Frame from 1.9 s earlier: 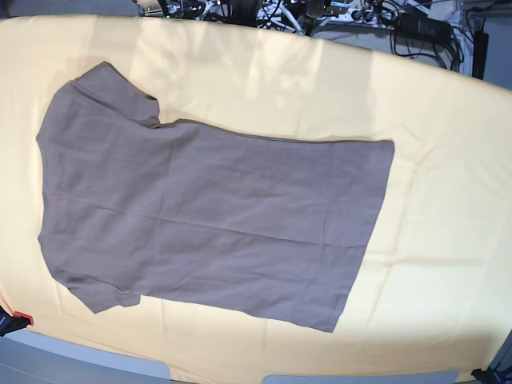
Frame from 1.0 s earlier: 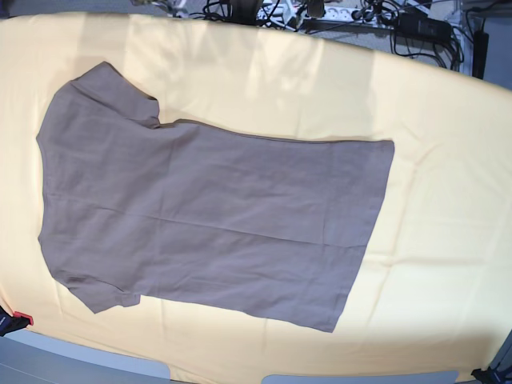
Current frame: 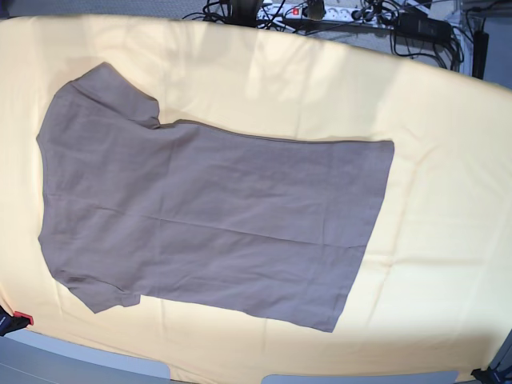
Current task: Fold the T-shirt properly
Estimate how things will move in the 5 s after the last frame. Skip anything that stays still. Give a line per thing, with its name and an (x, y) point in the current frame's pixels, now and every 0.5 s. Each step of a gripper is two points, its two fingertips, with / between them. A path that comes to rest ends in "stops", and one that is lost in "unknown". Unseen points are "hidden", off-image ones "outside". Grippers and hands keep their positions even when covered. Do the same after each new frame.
grey T-shirt: (200, 206) (200, 206) (200, 206) (200, 206) (200, 206) (199, 207) (198, 208) (198, 208) (198, 209) (200, 201) (203, 179)
robot's left gripper: outside (355, 28)/(354, 28) (359, 95)/(358, 94) (378, 145)/(370, 115) (364, 173)/(363, 144) (366, 164)/(366, 162) (367, 173)/(367, 172) (367, 173)/(367, 172) (367, 173)/(367, 172) (365, 151)/(366, 149) (380, 116)/(380, 114)
robot's right gripper: outside (88, 21)/(86, 22) (71, 78)/(70, 78) (119, 80)/(106, 90) (116, 73)/(95, 88) (102, 56)/(80, 73) (94, 77)/(69, 96) (111, 62)/(88, 83) (99, 93)/(91, 99) (93, 93)/(91, 94) (92, 43)/(90, 45)

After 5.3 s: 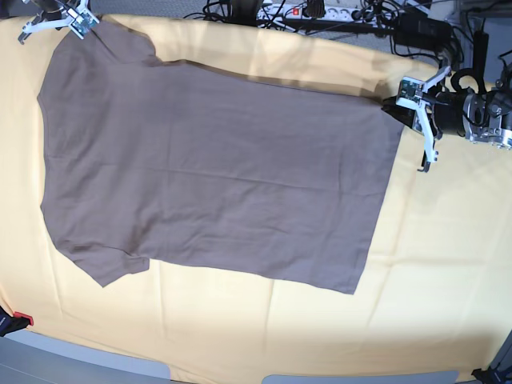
grey T-shirt: (204, 164) (206, 144) (205, 146) (201, 161) (200, 170) (200, 175) stops
robot's left gripper: (383, 110)/(384, 109) (388, 79)/(389, 77) (376, 81)/(376, 79) (361, 152)/(361, 150) (355, 182)/(355, 181) (357, 187)/(357, 185) (373, 219)/(367, 197) (371, 181)/(370, 159) (368, 181)/(367, 158) (368, 181)/(367, 159) (364, 150)/(367, 124)
robot's right gripper: (89, 19)/(87, 21) (83, 5)/(81, 7) (78, 41)/(76, 43) (79, 112)/(77, 114) (72, 138)/(70, 139) (69, 146)/(67, 147) (78, 145)/(51, 160) (85, 80)/(63, 101) (75, 83)/(57, 99) (56, 91)/(41, 104) (59, 91)/(45, 103)

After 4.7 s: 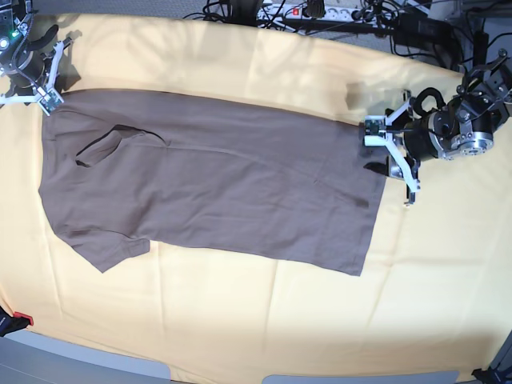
grey T-shirt: (200, 176) (201, 176) (201, 177) (202, 170) (202, 164) (203, 158) (207, 134) (210, 116) stops
robot's left gripper: (365, 172)/(365, 150) (376, 151)/(380, 126) (370, 159)/(372, 135) (369, 160)/(369, 157) (372, 149)/(372, 146) (384, 138)/(384, 135) (393, 97)/(393, 95) (389, 94)/(390, 88) (404, 97)/(409, 70) (401, 132)/(401, 103) (424, 210)/(410, 196)
robot's right gripper: (54, 96)/(50, 99) (59, 91)/(44, 103) (64, 91)/(48, 103) (62, 91)/(48, 101) (60, 96)/(58, 98) (54, 63)/(52, 66) (56, 44)/(54, 47) (54, 28)/(51, 32) (61, 29)/(42, 54) (31, 77)/(6, 99) (25, 85)/(0, 106)

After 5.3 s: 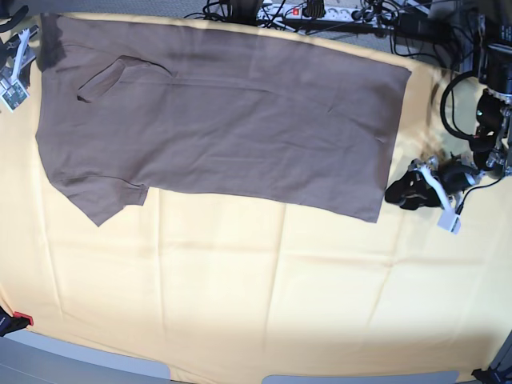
grey T-shirt: (210, 114) (209, 114) (210, 114) (210, 113) (210, 113) (210, 113) (210, 113) (206, 131) (203, 143) (200, 149) (201, 139)
robot's left gripper: (401, 204)/(388, 197) (354, 207)/(341, 200) (364, 219)/(355, 216) (354, 212)/(353, 211) (354, 212)/(353, 211) (354, 212)/(353, 212) (354, 212)/(352, 212) (357, 226)/(355, 225) (361, 261)/(359, 260) (345, 234)/(344, 233) (356, 228)/(355, 228)
robot's right gripper: (25, 86)/(0, 107) (25, 87)/outside (27, 92)/(2, 113) (32, 139)/(4, 154) (58, 191)/(39, 191) (67, 191)/(53, 187) (66, 185)/(64, 185) (54, 209)/(52, 209) (43, 223)/(41, 222) (50, 210)/(48, 209) (47, 180)/(44, 180)

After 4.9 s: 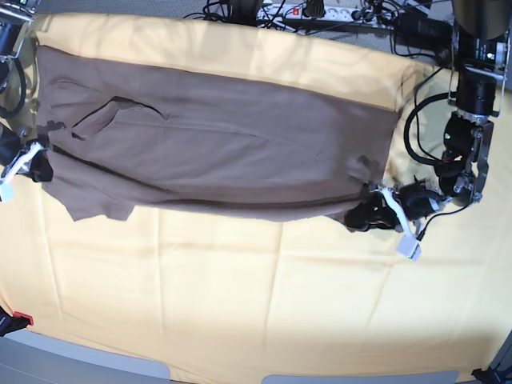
grey T-shirt: (201, 142) (200, 130) (200, 124) (199, 121) stops
robot's left gripper: (351, 227)/(350, 226) (354, 208)/(353, 207) (361, 185)/(360, 184) (367, 168)/(366, 167) (366, 166)/(361, 159) (368, 160)/(359, 147) stops
robot's right gripper: (50, 184)/(47, 184) (47, 173)/(44, 173) (39, 171)/(36, 171) (34, 167)/(32, 168) (41, 158)/(29, 161) (44, 195)/(28, 198) (79, 186)/(60, 188) (86, 180)/(70, 179) (75, 183)/(74, 183) (81, 163)/(79, 163) (85, 114)/(84, 115)

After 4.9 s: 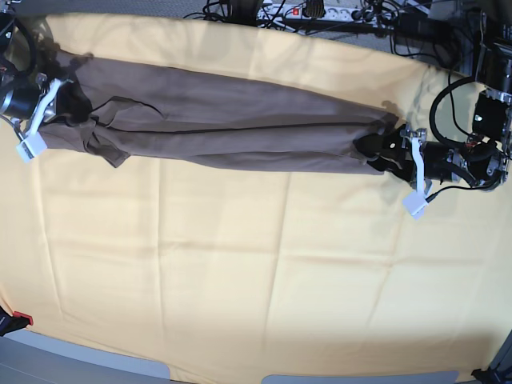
grey T-shirt: (201, 118) (201, 117) (201, 117) (200, 117) (200, 117) (199, 119) (199, 121) (199, 122) (203, 124) (202, 124) (183, 122)
robot's left gripper: (368, 162)/(359, 149) (373, 176)/(363, 163) (382, 197)/(372, 184) (408, 203)/(397, 190) (440, 209)/(426, 203) (413, 163)/(401, 159) (388, 148)/(378, 144) (359, 143)/(357, 142) (381, 157)/(380, 156) (375, 159)/(373, 159) (333, 161)/(331, 159)
robot's right gripper: (87, 121)/(86, 122) (77, 97)/(76, 98) (63, 93)/(62, 94) (66, 115)/(52, 126) (64, 126)/(63, 127) (82, 111)/(81, 112) stops

